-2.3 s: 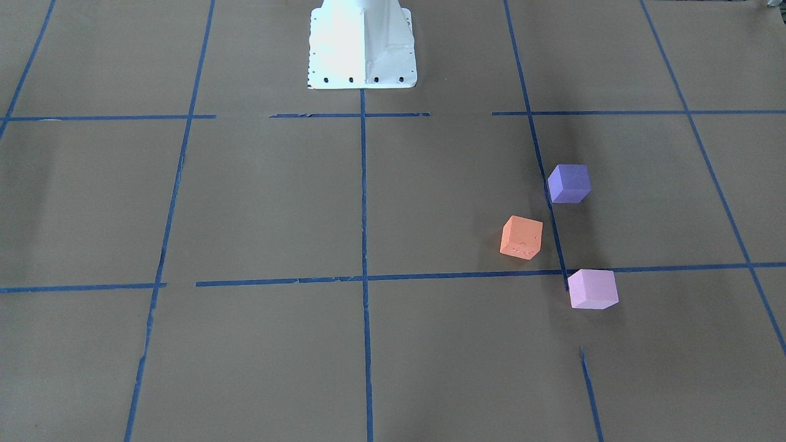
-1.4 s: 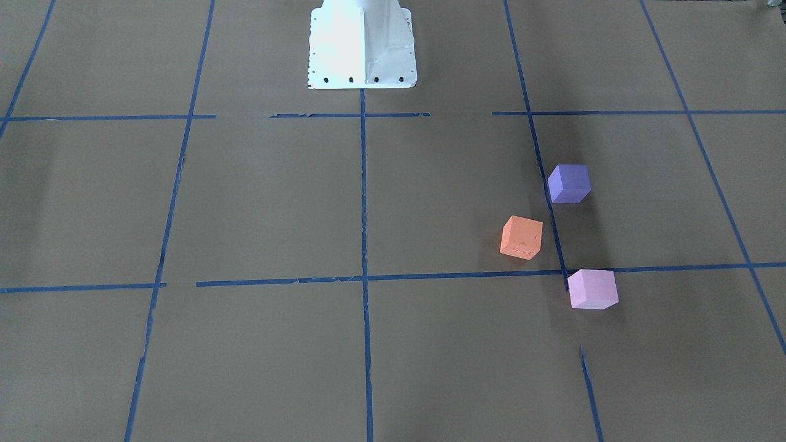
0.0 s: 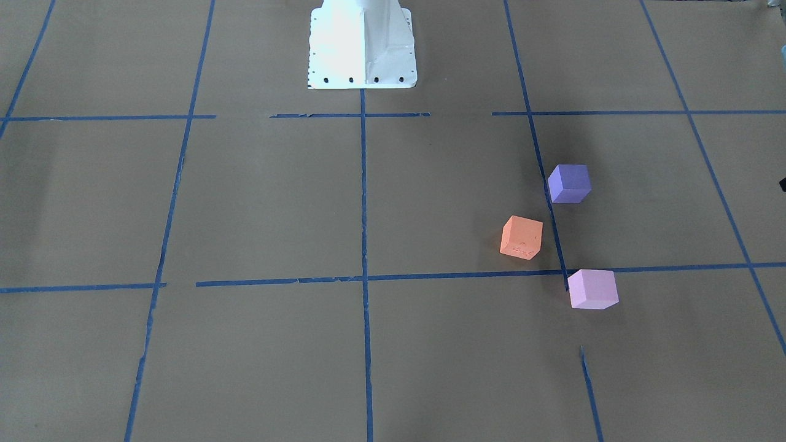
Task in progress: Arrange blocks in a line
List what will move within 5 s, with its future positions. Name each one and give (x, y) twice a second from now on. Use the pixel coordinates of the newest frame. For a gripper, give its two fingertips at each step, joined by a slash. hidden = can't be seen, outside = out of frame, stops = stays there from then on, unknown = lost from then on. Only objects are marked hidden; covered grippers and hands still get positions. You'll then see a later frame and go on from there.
orange block: (522, 238) (522, 238) (522, 238) (522, 238) (522, 238) (522, 238) (522, 238) (522, 238) (519, 238) (544, 229) (580, 216)
robot's left gripper: outside (735, 217)/(691, 212) (635, 226)/(594, 221) (579, 232)/(537, 226) (548, 229)/(507, 222) (548, 234)/(506, 226) (542, 233)/(501, 224) (540, 236)/(499, 227) (534, 240)/(497, 231) (528, 235)/(502, 229) (576, 219)/(548, 215)

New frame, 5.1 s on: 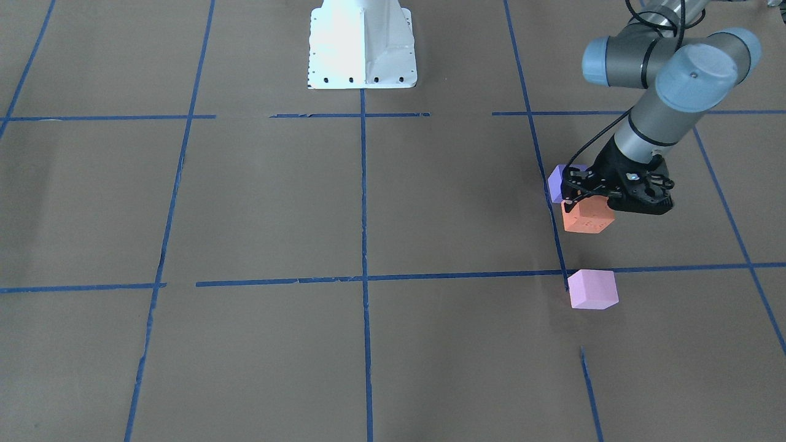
orange block: (588, 214) (605, 207) (602, 212) (597, 219) (592, 226) (588, 229) (587, 232) stops
robot's left gripper: (592, 213)/(564, 210) (613, 205)/(585, 201) (605, 222)/(578, 218) (598, 227)/(572, 223) (598, 227)/(572, 224) (596, 228)/(571, 225) (593, 232)/(568, 229) stops

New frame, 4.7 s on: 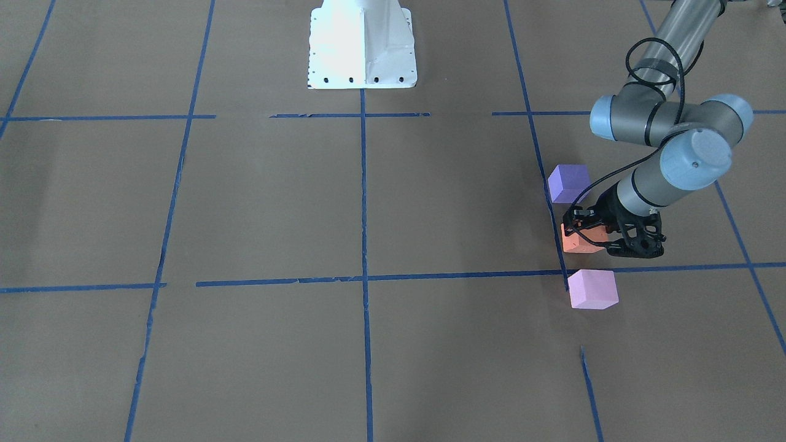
robot's left gripper: (591, 234)/(566, 232) (589, 233)/(564, 231) (591, 232)/(562, 230) (597, 231)/(558, 228) (599, 227)/(559, 224) (614, 226)/(573, 224) (646, 226)/(601, 224) (742, 216)/(694, 216) (781, 175)/(741, 173) (784, 154)/(750, 153) outside/(768, 152)

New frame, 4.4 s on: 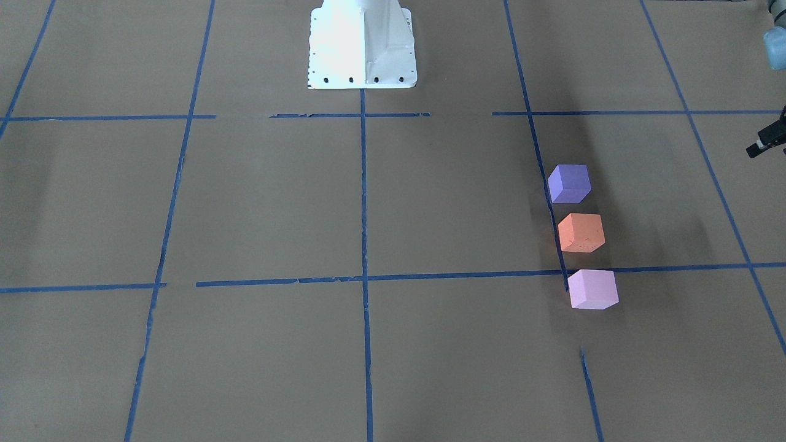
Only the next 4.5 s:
robot's left gripper: (784, 156)/(749, 155) outside/(761, 153) outside outside outside outside outside outside outside outside

